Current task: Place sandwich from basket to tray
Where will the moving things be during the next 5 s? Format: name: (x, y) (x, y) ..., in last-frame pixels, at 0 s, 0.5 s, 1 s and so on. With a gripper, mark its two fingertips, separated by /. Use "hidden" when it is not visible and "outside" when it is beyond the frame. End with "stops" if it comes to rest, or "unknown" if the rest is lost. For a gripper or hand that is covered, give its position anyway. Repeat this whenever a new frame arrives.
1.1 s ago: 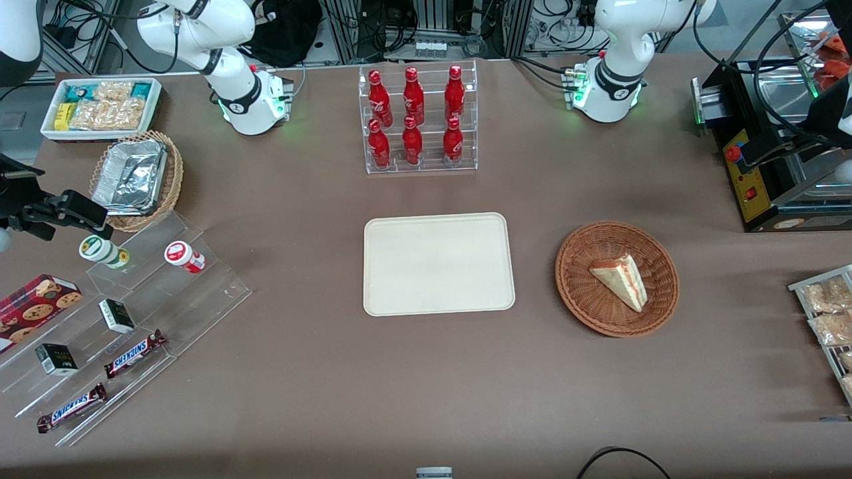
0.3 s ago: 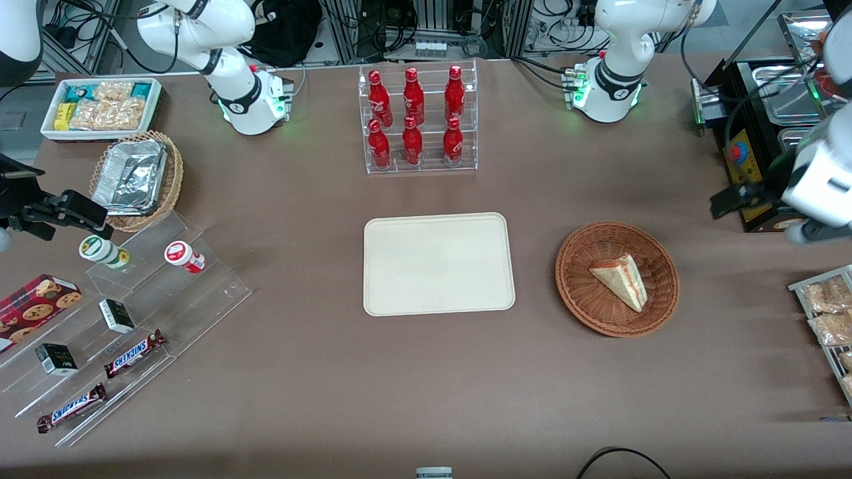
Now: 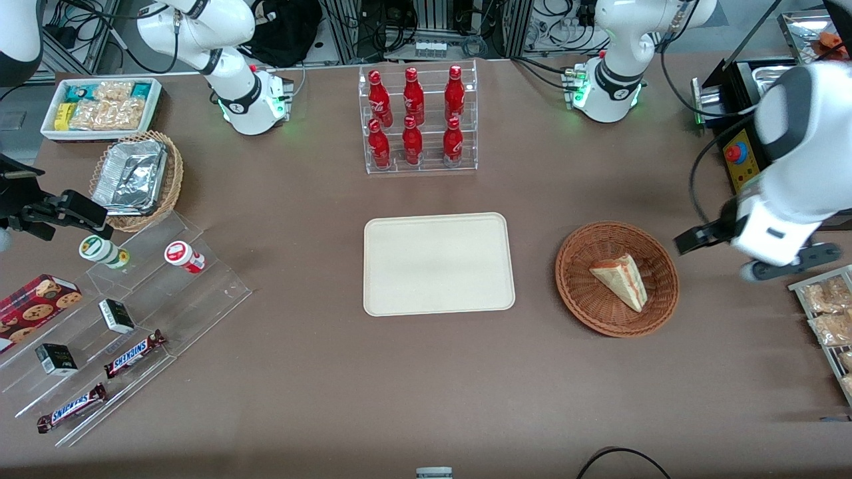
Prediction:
triangular sandwich: (622, 281) (622, 281) (622, 281) (622, 281) (623, 281) (628, 284) (576, 278) (500, 278) (446, 276) (435, 273) (433, 269)
gripper: (682, 249)/(727, 235) (641, 273)/(671, 248) (621, 279)/(645, 254) (612, 279)/(636, 255) (614, 276)/(628, 262) (633, 271)/(637, 267) (583, 256)/(588, 253) (489, 258)/(494, 256) (438, 257)/(443, 256) (425, 252)/(430, 251) (427, 251)/(432, 250)

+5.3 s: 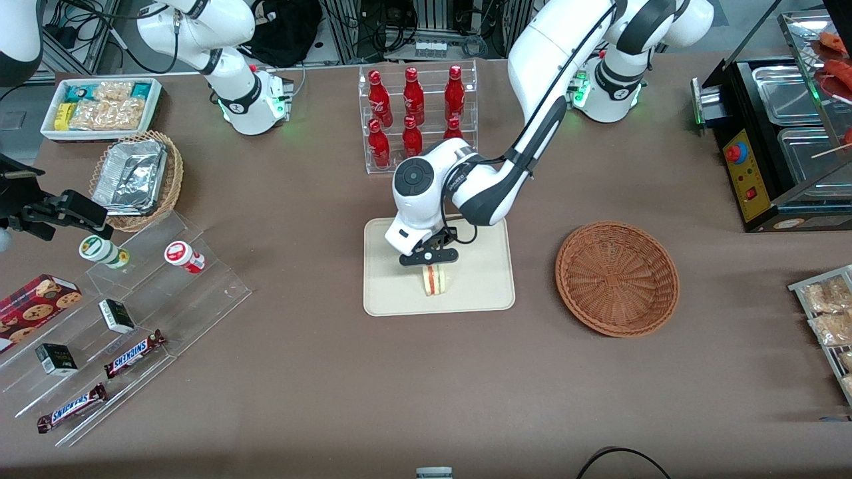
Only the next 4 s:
gripper: (430, 250)/(435, 249) (420, 250)/(441, 248) (424, 251)/(465, 241) (538, 236)/(580, 212) (664, 188)/(713, 165) (713, 169)/(769, 158) (714, 175)/(771, 167) (715, 188)/(773, 181) (720, 191)/(777, 183)

